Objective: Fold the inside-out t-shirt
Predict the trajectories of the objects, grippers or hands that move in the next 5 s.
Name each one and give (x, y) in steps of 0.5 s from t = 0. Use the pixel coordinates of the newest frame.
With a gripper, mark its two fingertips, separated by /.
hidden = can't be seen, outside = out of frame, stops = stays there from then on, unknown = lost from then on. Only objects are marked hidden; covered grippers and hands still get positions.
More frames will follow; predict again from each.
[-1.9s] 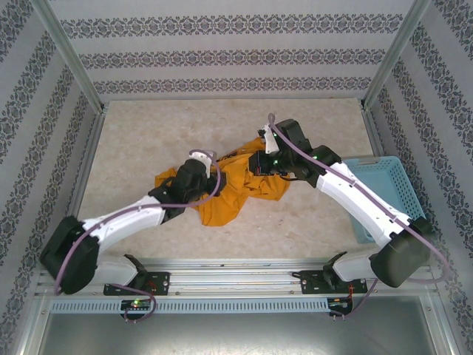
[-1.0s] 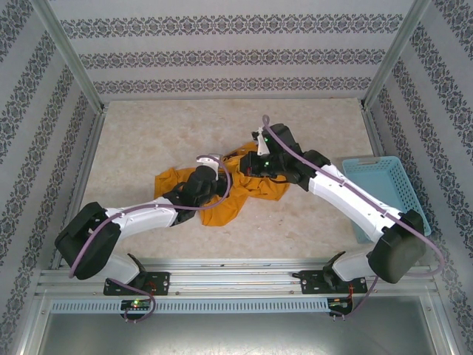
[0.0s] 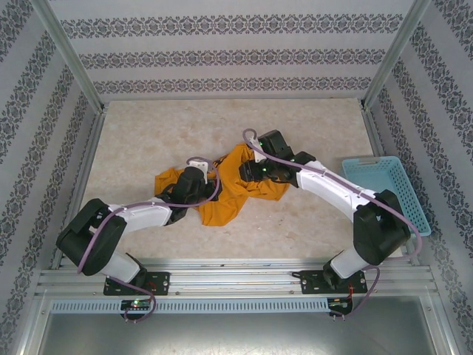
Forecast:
robot's left gripper: (220, 183)/(220, 183) (223, 187)/(223, 187) (223, 185)/(225, 185) (223, 185)/(227, 185) (228, 168)/(236, 168) (234, 170)/(234, 170) (236, 177)/(236, 177) (242, 182)/(242, 182) (242, 183)/(242, 183) (244, 186)/(244, 186) (248, 183)/(248, 183)
robot's right gripper: (242, 172)/(251, 170) (234, 158)/(244, 157) (250, 160)/(256, 161) (248, 160)/(254, 161) (240, 154)/(240, 154) (244, 164)/(244, 164) (250, 162)/(257, 162) (257, 176)/(269, 176) (254, 175)/(262, 176) (260, 162)/(261, 162) (256, 153)/(256, 153)

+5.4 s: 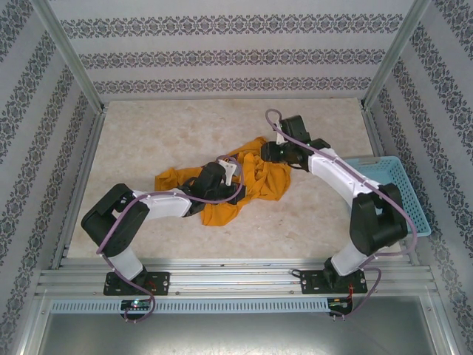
robot's right gripper: (264, 153)/(274, 153) (251, 169)/(257, 168) (257, 174)/(261, 173) (259, 177)/(266, 177) (267, 173)/(268, 173) (285, 179)/(285, 179) (269, 171)/(279, 173) (248, 170)/(258, 172) (255, 160)/(257, 161) (256, 169)/(266, 172) (262, 175)/(262, 175)

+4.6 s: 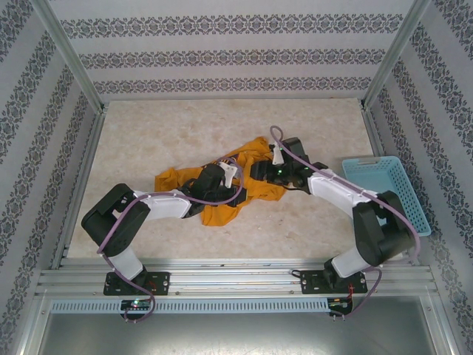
orange t-shirt: (228, 182) (229, 182) (230, 181) (231, 181) (231, 180) (208, 152) (206, 146) (211, 148) (217, 154) (225, 164) (230, 171)
robot's left gripper: (247, 193)/(247, 193) (227, 189)/(234, 191) (204, 185)/(216, 184) (205, 179)/(214, 177) (210, 179)/(210, 179) (172, 93)/(172, 93) (120, 30)/(120, 30) (166, 29)/(166, 29) (276, 112)/(277, 112) (244, 115)/(264, 118) (134, 160)/(153, 149)
robot's right gripper: (251, 173)/(263, 176) (268, 173)/(268, 173) (286, 175)/(287, 175) (289, 175)/(290, 175) (290, 174)/(291, 174) (251, 190)/(251, 190) (203, 164)/(203, 164) (205, 177)/(206, 177) (244, 206)/(244, 206) (256, 203)/(270, 205) (227, 171)/(247, 169)

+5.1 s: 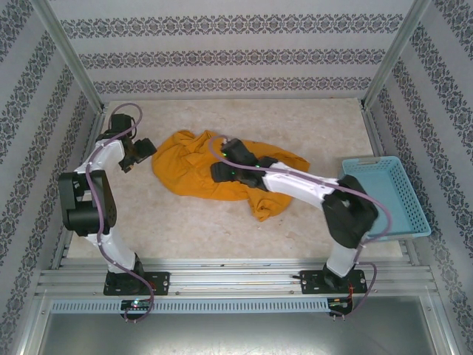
orange t-shirt: (230, 171) (230, 171) (228, 171) (232, 165) (232, 174) (232, 183) (232, 183) (232, 183) (228, 174) (230, 157) (237, 156)
robot's left gripper: (133, 164)/(151, 152) (147, 160)/(158, 151) (158, 156)/(158, 156) (128, 137)/(128, 137) (172, 201)/(173, 200) (162, 173)/(177, 166) (172, 177)/(183, 173) (178, 173)/(182, 172) (177, 157)/(177, 157) (113, 99)/(113, 99) (133, 94)/(133, 94)
robot's right gripper: (216, 171)/(236, 167) (207, 178)/(220, 173) (254, 155)/(254, 155) (306, 131)/(306, 131) (312, 164)/(312, 164) (313, 171)/(314, 171) (314, 170)/(314, 170) (314, 170)/(315, 170) (316, 169)/(316, 169) (340, 110)/(341, 110) (359, 92)/(359, 92)

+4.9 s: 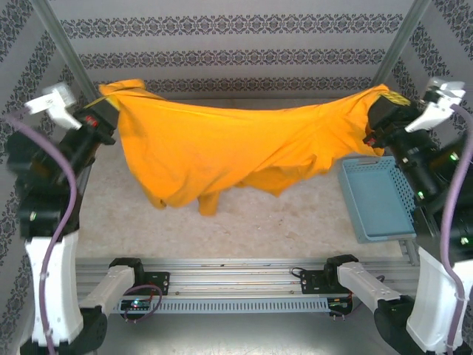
orange t-shirt: (238, 143) (236, 157) (241, 134) (247, 159) (248, 168) (248, 169) (250, 168) (255, 168) (261, 167) (256, 156) (252, 150)
robot's left gripper: (114, 96)/(114, 96) (165, 130)/(165, 130) (158, 119)/(158, 119) (174, 152)/(174, 152) (181, 169)/(184, 167) (182, 177)/(186, 174) (183, 171)/(183, 171) (170, 137)/(170, 137) (117, 99)/(117, 99) (157, 117)/(157, 117) (109, 116)/(109, 116)
robot's right gripper: (375, 90)/(376, 90) (317, 115)/(317, 115) (334, 103)/(335, 103) (320, 135)/(320, 135) (314, 139)/(315, 139) (313, 139)/(313, 139) (313, 139)/(313, 139) (329, 125)/(330, 125) (388, 90)/(389, 90) (337, 103)/(337, 103) (392, 102)/(393, 102)

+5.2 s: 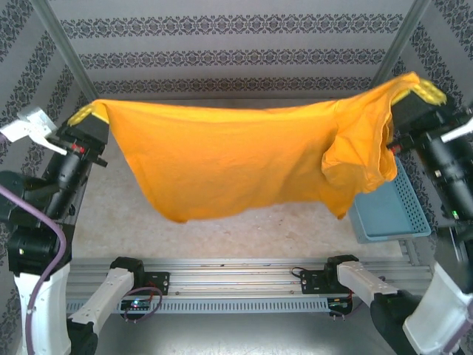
orange t-shirt: (254, 154) (250, 174) (240, 166) (236, 163) (236, 163) (231, 165) (223, 168) (213, 176) (207, 181) stops
robot's left gripper: (102, 103)/(102, 103) (152, 96)/(152, 96) (163, 123)/(163, 123) (159, 119)/(165, 116) (166, 151)/(179, 143) (181, 165)/(193, 156) (164, 170)/(175, 160) (160, 170)/(172, 160) (155, 169)/(168, 159) (161, 170)/(174, 160) (162, 171)/(175, 161)
robot's right gripper: (402, 78)/(403, 78) (314, 53)/(315, 53) (263, 84)/(274, 85) (276, 99)/(290, 103) (280, 128)/(294, 132) (278, 125)/(288, 129) (288, 144)/(295, 148) (272, 176)/(280, 178) (274, 167)/(284, 170) (266, 148)/(276, 150) (268, 154)/(274, 154)

